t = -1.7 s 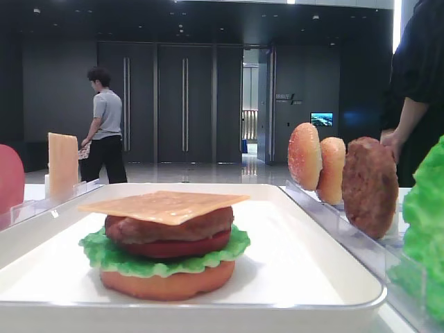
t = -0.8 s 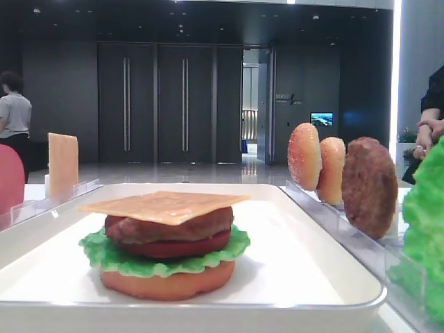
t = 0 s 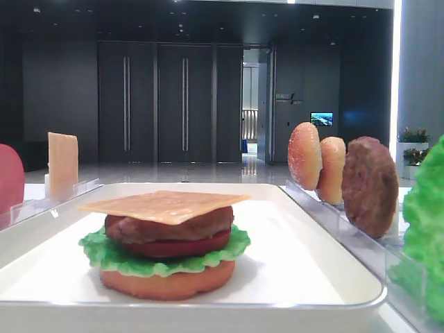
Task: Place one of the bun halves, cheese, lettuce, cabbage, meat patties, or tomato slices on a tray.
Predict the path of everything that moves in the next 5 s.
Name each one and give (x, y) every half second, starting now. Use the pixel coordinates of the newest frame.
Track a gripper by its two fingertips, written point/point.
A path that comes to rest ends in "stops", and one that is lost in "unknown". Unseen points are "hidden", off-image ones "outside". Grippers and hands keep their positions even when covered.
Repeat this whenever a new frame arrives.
robot's right gripper: outside outside outside outside (364, 42)/(394, 47) (287, 66)/(315, 72) (293, 91)/(323, 95) (287, 105)/(316, 109) (286, 127)/(315, 130) stops

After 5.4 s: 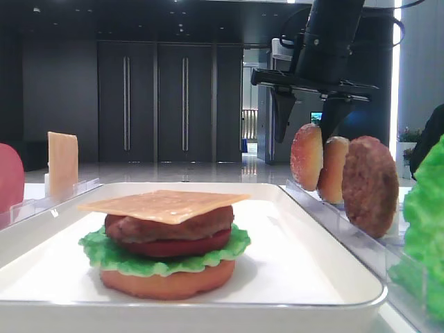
sesame top bun: (307, 157) (306, 156) (302, 131) (299, 105) (283, 72) (235, 37) (198, 37) (176, 57) (149, 92) (141, 139) (139, 155)
robot's right gripper: (283, 144)/(312, 148) (294, 146)/(308, 147) (293, 145)/(308, 147) (286, 92)/(301, 96) (274, 59)/(291, 65) (219, 2)/(237, 15) outside/(204, 16) (161, 21)/(180, 49) (146, 53)/(163, 79) (137, 102)/(155, 127) (136, 117)/(154, 141)

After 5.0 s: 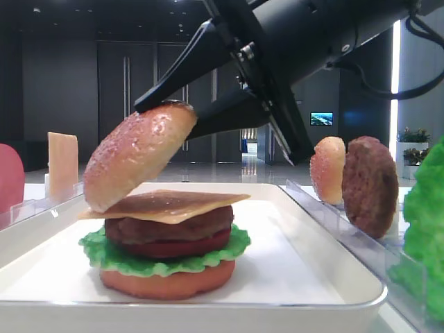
sesame top bun: (139, 155) (141, 155) (142, 155) (146, 161) (149, 172) (150, 181) (150, 185) stops
robot's right gripper: (136, 117)/(154, 141) (139, 118)/(156, 142) (140, 118)/(158, 143) (145, 126)/(167, 153) (151, 135)/(175, 162) (164, 147)/(196, 179) (183, 138)/(222, 175) (217, 95)/(258, 125) (303, 87)/(347, 99) (436, 87)/outside outside

